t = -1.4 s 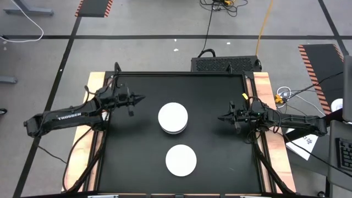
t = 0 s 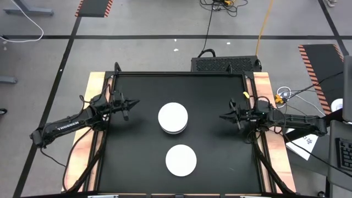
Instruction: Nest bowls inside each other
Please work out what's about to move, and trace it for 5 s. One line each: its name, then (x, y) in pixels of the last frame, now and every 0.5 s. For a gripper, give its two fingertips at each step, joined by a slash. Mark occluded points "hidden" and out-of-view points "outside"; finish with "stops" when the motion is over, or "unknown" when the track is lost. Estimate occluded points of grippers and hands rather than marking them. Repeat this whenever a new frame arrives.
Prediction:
flat white round lid: (181, 160) (181, 160) (181, 160) (181, 160) (181, 160) (181, 160) (184, 161) (187, 161) (188, 162) (193, 155) (204, 140)
right gripper: (219, 115)/(219, 117) (212, 123)/(212, 126) (205, 131)/(206, 135) (198, 138)/(200, 143) (194, 142)/(199, 148) (191, 150)/(196, 152) (191, 150)/(195, 153) (191, 151)/(194, 153) (191, 151)/(193, 153) (195, 142)/(196, 144) (206, 129)/(207, 130)

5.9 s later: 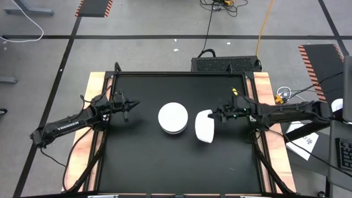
flat white round lid: (205, 126) (189, 114) (178, 108) (177, 110) (181, 113) (182, 115) (183, 117) (184, 119) (182, 121) stops
white bowl: (173, 118) (173, 118) (173, 118) (173, 118) (180, 118) (181, 119) (182, 120) (183, 122) (181, 124) stops
right gripper: (208, 115)/(208, 117) (190, 103)/(190, 104) (180, 98)/(181, 100) (179, 100)/(180, 101) (184, 104)/(185, 105) (184, 106)/(186, 107) (185, 107)/(187, 108) (185, 109)/(187, 110) (183, 111)/(185, 112) (181, 111)/(185, 113) (179, 113)/(186, 115)

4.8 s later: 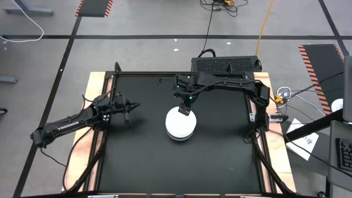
right gripper: (180, 111)/(186, 113) (178, 116)/(185, 119) (175, 122)/(183, 124) (174, 125)/(182, 127) (174, 126)/(182, 128) (174, 128)/(182, 132) (173, 128)/(178, 134) (170, 126)/(172, 134) (173, 122)/(172, 130) (175, 124)/(174, 132) (176, 125)/(174, 133)

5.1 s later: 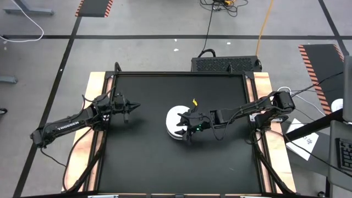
left gripper: (140, 104)/(140, 105) (141, 106)/(141, 107) (140, 107)/(140, 109) (140, 110)/(140, 112) (140, 113)/(140, 114) (140, 114)/(140, 115) (140, 114)/(140, 115) (141, 112)/(141, 113) (142, 112)/(142, 113) (141, 116)/(141, 117) (142, 116)/(142, 117)
right gripper: (176, 125)/(174, 133) (176, 119)/(174, 128) (188, 117)/(188, 126) (205, 118)/(205, 122) (215, 117)/(215, 118) (217, 114)/(217, 116) (217, 112)/(217, 113) (217, 110)/(217, 111) (216, 112)/(216, 113) (217, 113)/(217, 114) (217, 118)/(217, 119)

